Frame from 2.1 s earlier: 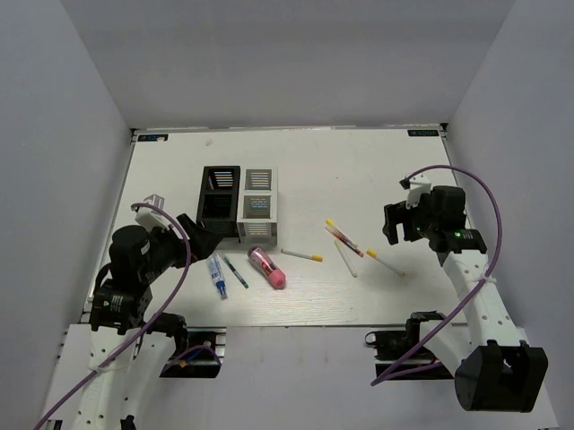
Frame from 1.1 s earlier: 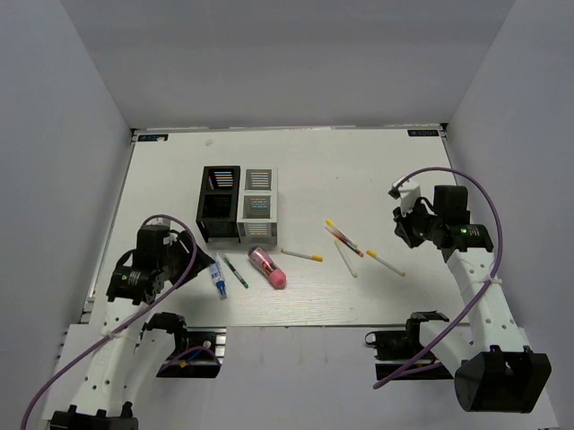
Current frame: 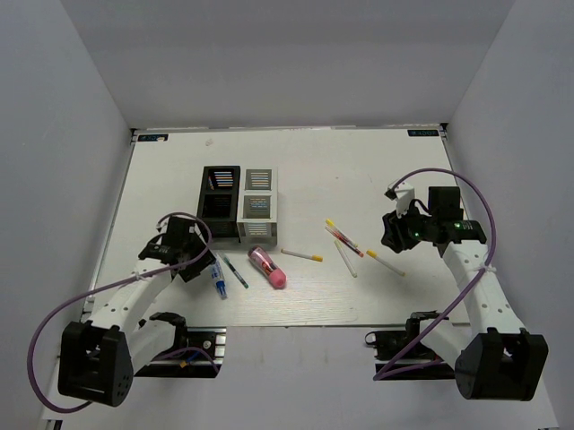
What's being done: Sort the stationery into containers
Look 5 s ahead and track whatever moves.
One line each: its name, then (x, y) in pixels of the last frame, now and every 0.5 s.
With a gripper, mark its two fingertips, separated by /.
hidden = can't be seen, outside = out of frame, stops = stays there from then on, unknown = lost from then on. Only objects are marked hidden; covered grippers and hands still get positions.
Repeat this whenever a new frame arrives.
blue and clear glue bottle: (217, 276) (217, 276) (218, 278) (215, 276) (220, 217) (219, 180) hidden hidden hidden (214, 180) (214, 180)
robot's left gripper: (199, 272)/(213, 261) (205, 268)/(219, 259) (205, 272)/(217, 262) (204, 279)/(213, 272) (216, 212)/(226, 209) (207, 163)/(218, 159) (205, 147)/(216, 143) (208, 156)/(218, 153) (201, 165)/(224, 158) (207, 150)/(234, 144) (208, 229)/(232, 224)
robot's right gripper: (382, 241)/(393, 233) (381, 242)/(392, 235) (381, 242)/(392, 235) (381, 242)/(392, 235) (381, 239)/(381, 239) (381, 239)/(381, 239) (381, 241)/(381, 241) (379, 243)/(382, 240) (376, 246)/(383, 239) (366, 252)/(378, 235) (344, 252)/(348, 241)

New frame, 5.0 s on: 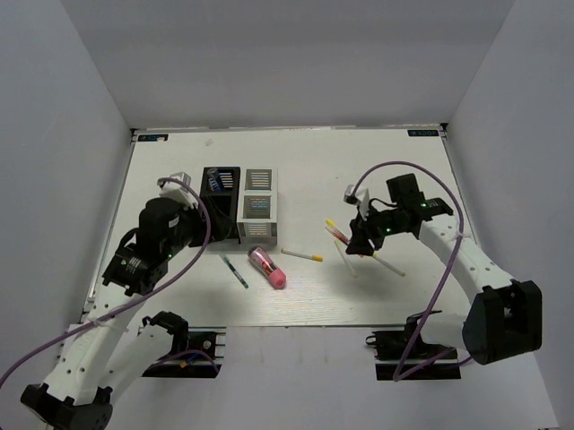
pink capped tube: (267, 268) (267, 268) (267, 268) (267, 268) (267, 268) (268, 269) (269, 267) (279, 236) hidden hidden hidden
robot's left gripper: (207, 224)/(232, 220) (204, 266)/(229, 256) (200, 272)/(225, 259) (201, 262)/(226, 252) (197, 262)/(222, 251) (196, 263)/(222, 252) (196, 263)/(221, 252) (208, 260)/(233, 248) stops
robot's right gripper: (346, 251)/(350, 241) (323, 251)/(330, 237) (297, 271)/(305, 250) (281, 277)/(289, 257) (270, 279)/(282, 259) (266, 282)/(279, 266) (273, 281)/(281, 270) (287, 243)/(293, 227) (299, 167)/(302, 151) (290, 167)/(285, 153) (286, 171)/(281, 158)

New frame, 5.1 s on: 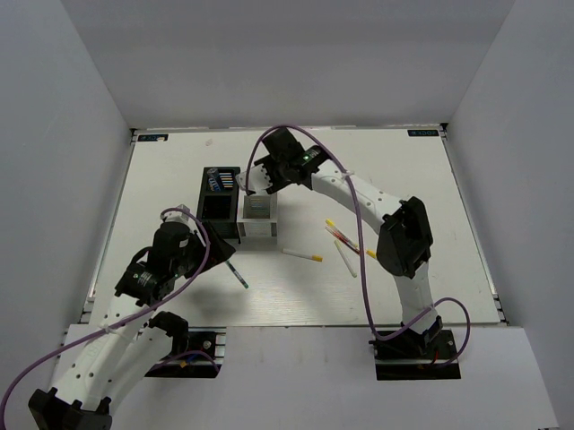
green pen: (235, 271) (235, 271) (235, 271) (235, 271) (235, 271) (235, 271) (235, 271) (236, 271) (238, 272) (242, 262) (241, 228)
robot's left gripper: (209, 260)/(233, 249) (209, 260)/(233, 249) (209, 260)/(233, 249) (209, 262)/(234, 250) (210, 268)/(234, 255) (214, 272)/(228, 264) (224, 273)/(234, 267) (229, 273)/(236, 268) (234, 268)/(235, 268) (247, 258)/(248, 258) (229, 206)/(230, 206)
robot's right gripper: (285, 172)/(279, 159) (281, 171)/(274, 159) (282, 172)/(275, 160) (286, 177)/(275, 159) (286, 169)/(276, 149) (320, 180)/(320, 180) (321, 210)/(321, 210) (326, 213)/(326, 213) (325, 222)/(326, 217) (327, 224)/(328, 218) (332, 225)/(334, 220)

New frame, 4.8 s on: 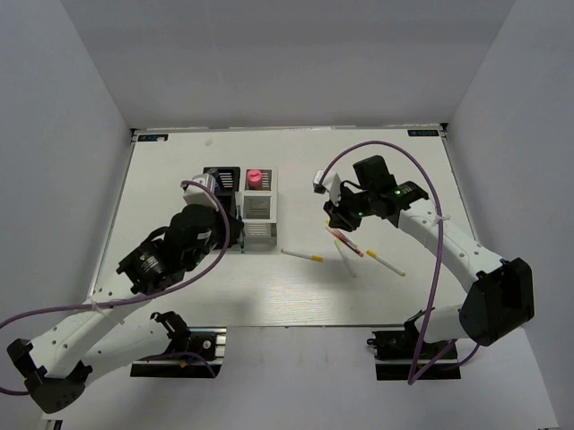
green pen: (241, 228) hidden hidden hidden hidden (225, 203) stops
robot's left gripper: (241, 222)/(242, 222) (208, 193)/(209, 192) (206, 192)/(207, 191) (213, 189)/(215, 188) (207, 195)/(224, 187) (201, 189)/(225, 179) (185, 236)/(215, 227) (189, 246)/(218, 236) (187, 251)/(216, 241) stops
robot's right gripper: (329, 225)/(331, 220) (333, 227)/(335, 222) (333, 228)/(335, 223) (335, 231)/(338, 223) (333, 239)/(338, 228) (338, 241)/(342, 234) (343, 248)/(345, 246) (341, 244)/(345, 240) (341, 241)/(345, 236) (341, 238)/(346, 233) (342, 236)/(342, 235)

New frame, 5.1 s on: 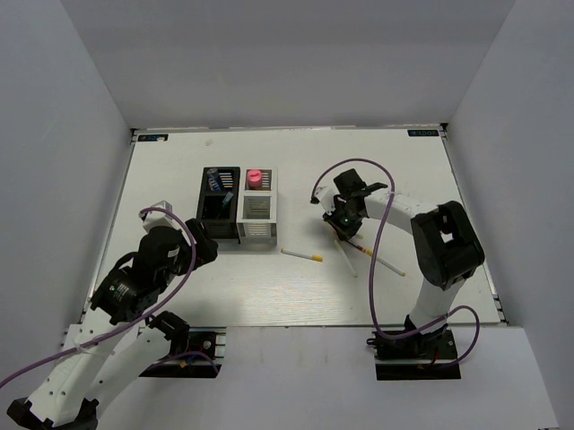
red pen: (346, 239) (318, 185) (232, 178) (200, 189) (206, 204) (213, 211) hidden hidden hidden hidden hidden
robot's left gripper: (186, 254)/(215, 243) (193, 261)/(220, 248) (190, 270)/(217, 255) (186, 273)/(212, 257) (188, 269)/(214, 254) (219, 252)/(246, 243) (282, 233)/(300, 240) (307, 249)/(312, 256) (307, 247)/(316, 260) (304, 250)/(311, 263) (309, 257)/(310, 259)
robot's right gripper: (341, 237)/(342, 237) (312, 184)/(313, 183) (232, 176)/(232, 175) (196, 187)/(196, 186) (200, 202)/(200, 193) (237, 142)/(237, 142) (339, 181)/(341, 180) (376, 195)/(377, 195) (380, 207)/(383, 206) (378, 214)/(382, 212) (379, 214)/(383, 213)

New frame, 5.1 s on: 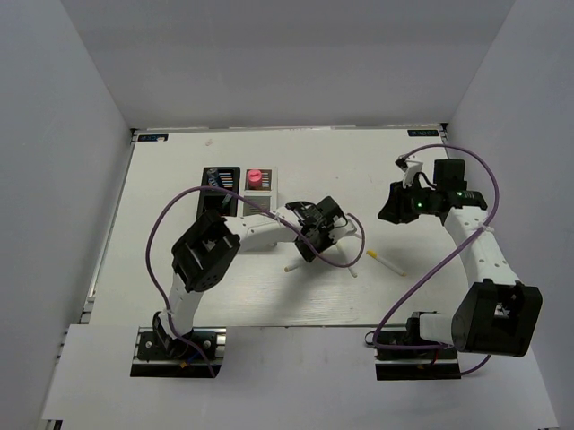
white marker with yellow cap: (304, 261) (326, 218) hidden hidden (253, 211) stops
white marker with yellow cap: (344, 228) (344, 228) (344, 228) (344, 228) (344, 228) (344, 228) (344, 228) (339, 219) (282, 178) (245, 193) (248, 207)
robot's left gripper: (310, 257)/(311, 259) (314, 186)/(316, 187) (273, 177)/(275, 177) (260, 189)/(263, 189) (242, 181)/(272, 185) (227, 210)/(256, 211) (223, 240)/(251, 239) (224, 250)/(251, 248) (226, 261)/(252, 258) (227, 264)/(252, 260) (236, 264)/(261, 260)
robot's right gripper: (379, 215)/(383, 213) (377, 223)/(379, 222) (374, 226)/(376, 224) (364, 233)/(372, 226) (350, 225)/(359, 216) (339, 229)/(349, 218) (336, 226)/(341, 220) (335, 226)/(336, 225) (274, 163)/(275, 162) (231, 191)/(231, 190) (242, 206)/(242, 197)

